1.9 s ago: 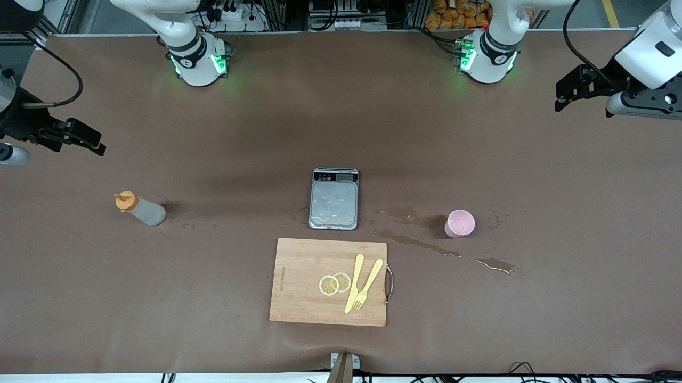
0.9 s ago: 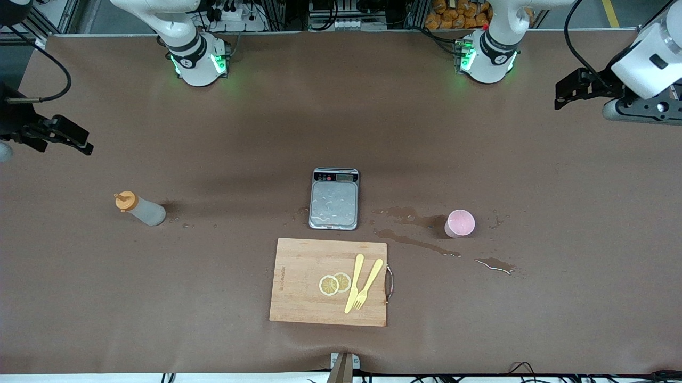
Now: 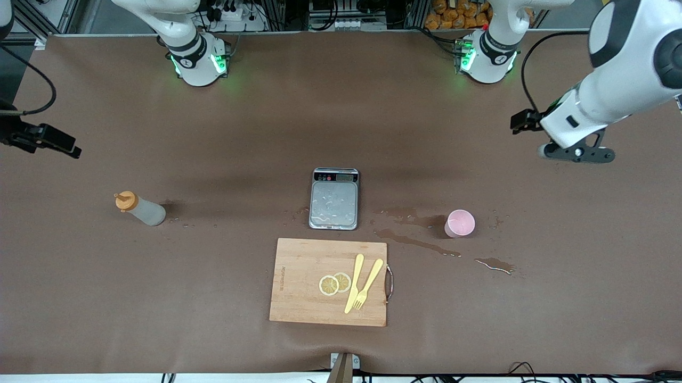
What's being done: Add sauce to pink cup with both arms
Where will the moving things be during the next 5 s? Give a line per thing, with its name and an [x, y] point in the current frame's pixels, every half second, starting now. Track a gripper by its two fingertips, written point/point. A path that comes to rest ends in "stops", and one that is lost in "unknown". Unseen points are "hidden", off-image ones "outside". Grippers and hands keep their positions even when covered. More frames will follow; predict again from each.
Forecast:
robot's left gripper: [516, 131]/[554, 134] [507, 161]/[541, 160] [496, 193]/[526, 184] [475, 210]/[504, 201] [467, 222]/[494, 212] [459, 225]/[485, 215] [455, 226]/[481, 216] [457, 226]/[476, 219] [462, 223]/[464, 223] [467, 227]/[468, 226] [471, 220]/[473, 219]
robot's right gripper: [38, 150]/[78, 155] [20, 162]/[48, 174] [36, 164]/[50, 187] [60, 171]/[63, 197] [93, 183]/[90, 209] [112, 191]/[105, 219] [132, 195]/[125, 223] [137, 197]/[131, 224] [145, 197]/[140, 224] [152, 203]/[149, 221] [153, 208]/[151, 221]

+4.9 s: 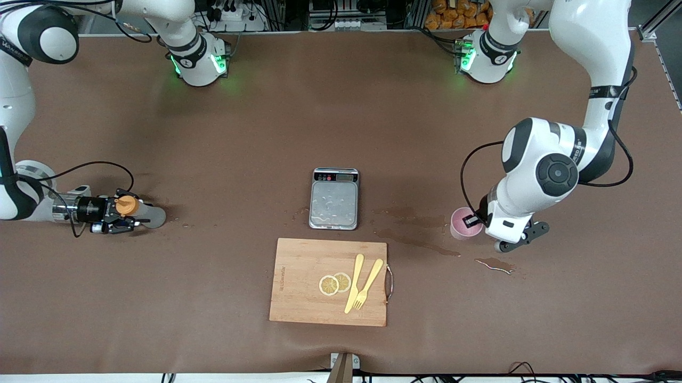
sauce bottle with orange cap: [142, 212] [149, 220] [156, 225] [162, 226] [164, 227] [175, 228] [189, 231] [212, 231] [242, 226] [258, 206] [265, 193]
pink cup: [465, 223] [441, 218] [396, 204] [353, 200] [332, 201] [326, 198] stops
robot's left gripper: [473, 221]/[475, 220] [449, 213]/[450, 212] [404, 198]/[405, 197] [355, 194]/[356, 192] [338, 195]/[339, 194] [333, 191]/[334, 190] [330, 197]/[337, 189] [324, 205]/[342, 184] [350, 200]/[370, 177] [401, 202]/[427, 182] [457, 195]/[487, 181]
robot's right gripper: [152, 206]/[150, 220] [159, 214]/[158, 228] [164, 217]/[164, 231] [167, 218]/[168, 233] [169, 218]/[171, 232] [180, 219]/[182, 233] [194, 220]/[195, 234] [213, 220]/[214, 234] [236, 215]/[235, 228] [250, 199]/[249, 212] [249, 179]/[248, 192]

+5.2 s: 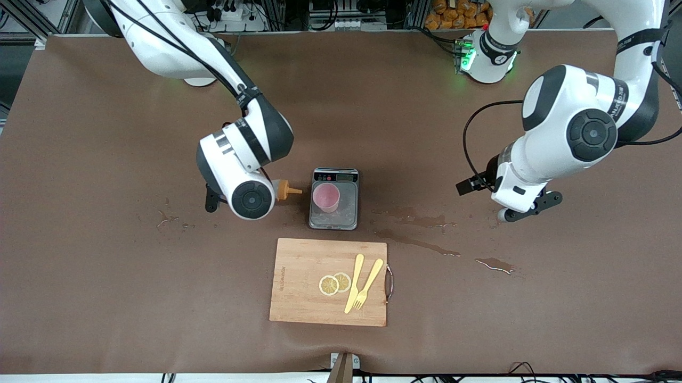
sauce bottle with orange cap: [265, 189] [265, 190] [273, 193] [283, 193] [286, 193] [251, 197] [215, 200] [180, 203] [147, 202] stops
robot's left gripper: [462, 190]/[494, 177] [482, 178]/[516, 172] [491, 163]/[527, 163] [518, 152]/[556, 154] [544, 129]/[584, 132] [560, 121]/[604, 128] [565, 124]/[609, 130] [568, 128]/[613, 133] [565, 130]/[609, 135] stops
robot's right gripper: [250, 177]/[249, 190] [247, 179]/[245, 192] [254, 180]/[252, 192] [260, 180]/[257, 193] [263, 180]/[261, 193] [261, 182]/[258, 195] [222, 186]/[221, 201] [181, 193]/[182, 208] [153, 193]/[156, 207] [141, 190]/[143, 201] [154, 195]/[155, 206]

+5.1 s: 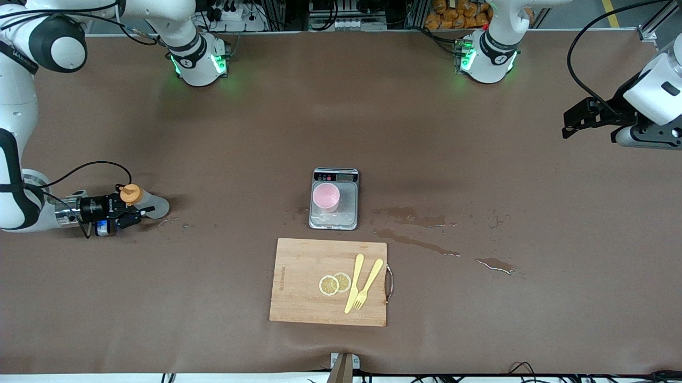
robot's right gripper: [154, 196]/[155, 207] [149, 193]/[150, 215] [121, 194]/[123, 220] [88, 189]/[93, 215] [88, 173]/[105, 195] [106, 149]/[137, 165] [76, 143]/[115, 152] [82, 143]/[120, 146] [70, 144]/[109, 145] [57, 151]/[98, 153] [55, 154]/[97, 155]

